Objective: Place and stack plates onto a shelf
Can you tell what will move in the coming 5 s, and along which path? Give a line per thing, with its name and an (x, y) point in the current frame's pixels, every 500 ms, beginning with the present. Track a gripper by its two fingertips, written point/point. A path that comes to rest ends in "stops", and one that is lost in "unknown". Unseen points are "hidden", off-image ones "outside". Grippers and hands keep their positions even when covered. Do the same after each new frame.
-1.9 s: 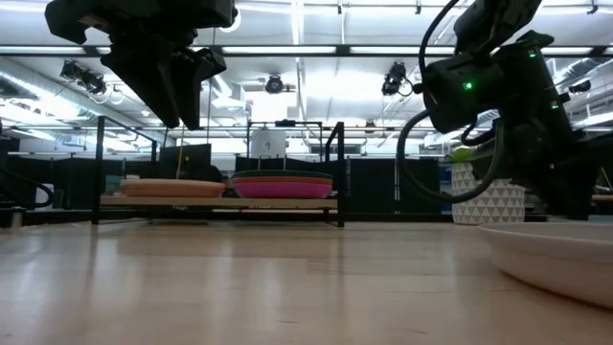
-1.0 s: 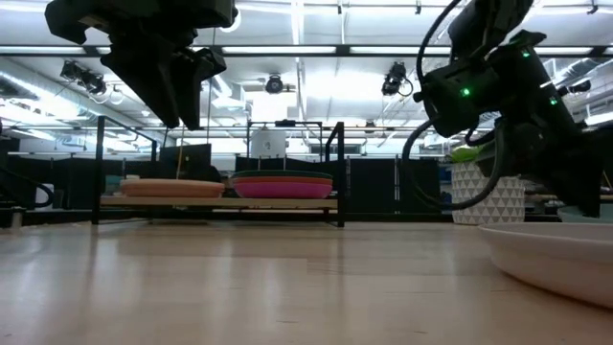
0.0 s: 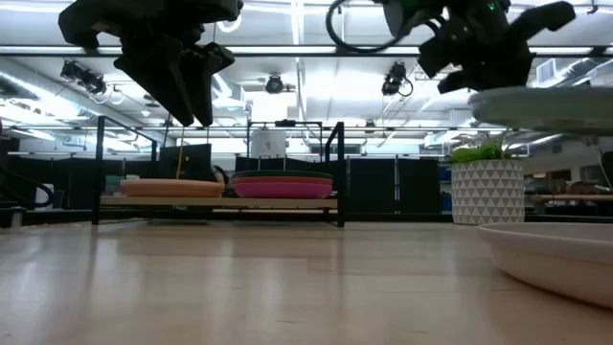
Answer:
pale green plate: (561, 110) (530, 86) (497, 59) (485, 33) (488, 15) (486, 11) (479, 8) (478, 7) (466, 7) (455, 7) (443, 7)
robot's left gripper: (208, 125)/(191, 125) (224, 100)/(203, 101) (286, 65)/(268, 79) (341, 41)/(332, 66) (360, 2)/(352, 32) outside/(365, 22) outside/(380, 16) outside/(387, 3) outside/(387, 1) outside outside/(367, 6)
robot's right gripper: (519, 121)/(517, 122) (498, 110)/(497, 111) (494, 100)/(494, 101) (490, 84)/(490, 85) (490, 78)/(490, 80) (487, 74)/(487, 76) (481, 72)/(482, 74) (479, 71)/(479, 73) (477, 67)/(477, 72) (472, 56)/(475, 80) (461, 41)/(462, 68)

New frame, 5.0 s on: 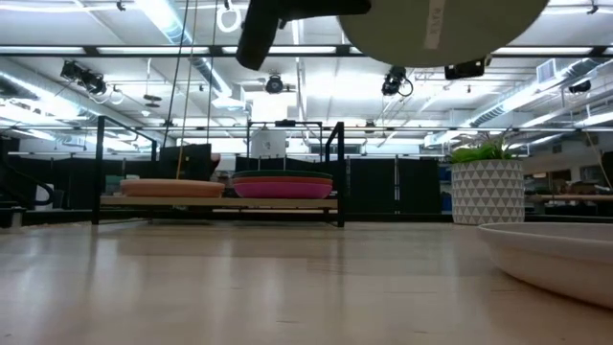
pale green plate: (443, 7) (354, 40) (265, 74) (191, 116) (183, 137) (177, 152) (174, 163) (172, 175) (172, 183) stops
robot's left gripper: outside/(367, 6) (305, 5)/(303, 24) (232, 48)/(232, 63) (168, 116)/(167, 124) (168, 141)/(166, 149) (161, 145)/(159, 152) (161, 160)/(159, 166) (164, 160)/(160, 174) (161, 150)/(153, 149) (54, 157)/(25, 137) outside
robot's right gripper: (461, 41)/(462, 68) (439, 44)/(441, 60) (424, 37)/(425, 51) (415, 43)/(416, 57) stops

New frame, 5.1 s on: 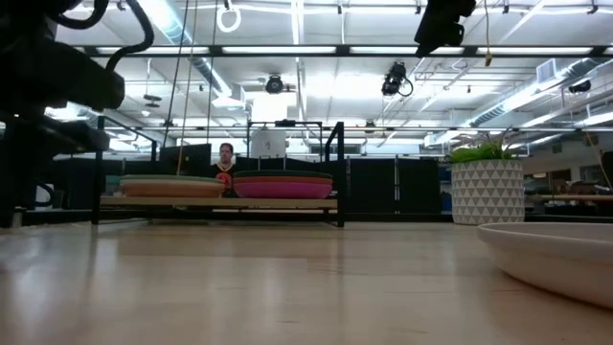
blue plate: hidden hidden hidden (75, 178) (157, 142) (226, 116) (243, 128) (259, 141) (274, 152) (279, 154) (285, 163)
robot's left gripper: outside outside outside (117, 176)/(116, 176) (161, 166)/(161, 166) (214, 126)/(214, 125) (223, 125)/(223, 125) (235, 146)/(236, 146) (241, 158)/(242, 158) (244, 159)/(244, 158) (250, 168)/(250, 168)
robot's right gripper: (416, 41)/(416, 55) (416, 41)/(416, 55) (416, 41)/(416, 55) (416, 41)/(416, 55) (418, 34)/(417, 50) (417, 27)/(416, 43) (419, 19)/(419, 36) (421, 15)/(420, 32) stops

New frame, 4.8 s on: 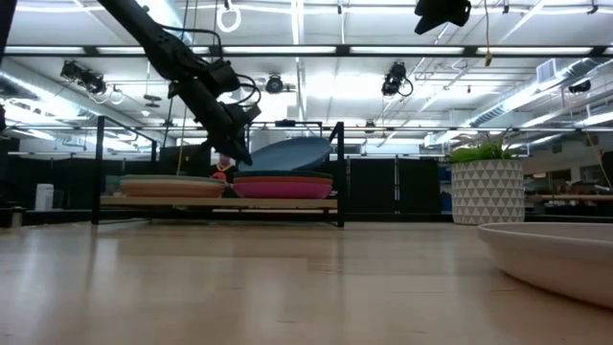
blue plate: (284, 157) (285, 171) stops
beige plate: (594, 261) (594, 261) (594, 261) (594, 261) (594, 261) (594, 261) (594, 261) (594, 261) (592, 260) (588, 258) (575, 251)
robot's left gripper: (248, 163)/(248, 163) (250, 171)/(253, 170) (251, 171)/(253, 169) (257, 143)/(264, 138) (256, 113)/(262, 109) (259, 100)/(259, 95) (232, 108)/(221, 95) (233, 121)/(224, 103) (222, 128)/(205, 109) (204, 112)/(178, 92) (226, 118)/(202, 112)
robot's right gripper: (417, 15)/(417, 32) (417, 15)/(417, 32) (417, 15)/(417, 32) (418, 15)/(418, 33) (417, 15)/(417, 32) (407, 15)/(406, 34) (456, 104)/(443, 120) (596, 198)/(546, 202) (600, 239)/(564, 238) (566, 238)/(563, 238) (555, 238)/(555, 238)

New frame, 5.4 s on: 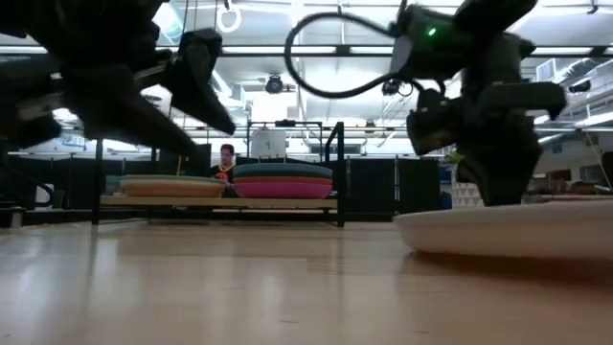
beige plate: (536, 230) (494, 178) (453, 142) (436, 130) (432, 125) (378, 127) (279, 119) (192, 118) (180, 149) (175, 161) (173, 171)
robot's left gripper: (233, 133)/(200, 154) (255, 105)/(226, 135) (305, 89)/(286, 133) (372, 92)/(363, 140) (371, 117)/(364, 140) (338, 134)/(333, 144) (235, 83)/(232, 88) (193, 108)/(193, 112) (184, 144)/(184, 147) (173, 156)/(172, 160) (178, 166)/(175, 174)
robot's right gripper: (505, 232)/(505, 232) (470, 217)/(470, 218) (443, 202)/(443, 202) (436, 197)/(436, 198) (429, 193)/(430, 195) (426, 136)/(428, 155) (433, 84)/(432, 99) (433, 98)/(428, 115) (452, 99)/(443, 117) stops

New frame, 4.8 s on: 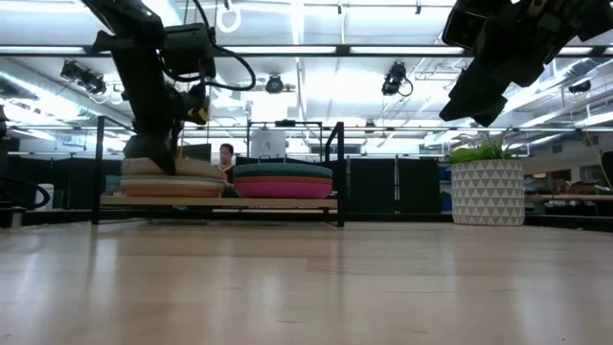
robot's left gripper: (175, 165)/(173, 172) (193, 138)/(193, 138) (193, 143)/(191, 145) (193, 165)/(192, 170) (196, 156)/(195, 162) (195, 163)/(195, 169) (202, 149)/(202, 155) (214, 103)/(210, 99) (183, 83)/(179, 79) (170, 73)/(167, 71) (152, 72)/(151, 72)
robot's right gripper: (452, 99)/(443, 117) (454, 98)/(445, 116) (451, 98)/(442, 116) (449, 96)/(440, 114) (449, 96)/(440, 114) (449, 96)/(441, 114) (450, 96)/(441, 113) (453, 105)/(443, 118) (447, 108)/(442, 115) (445, 125)/(444, 129) (443, 124)/(443, 127)

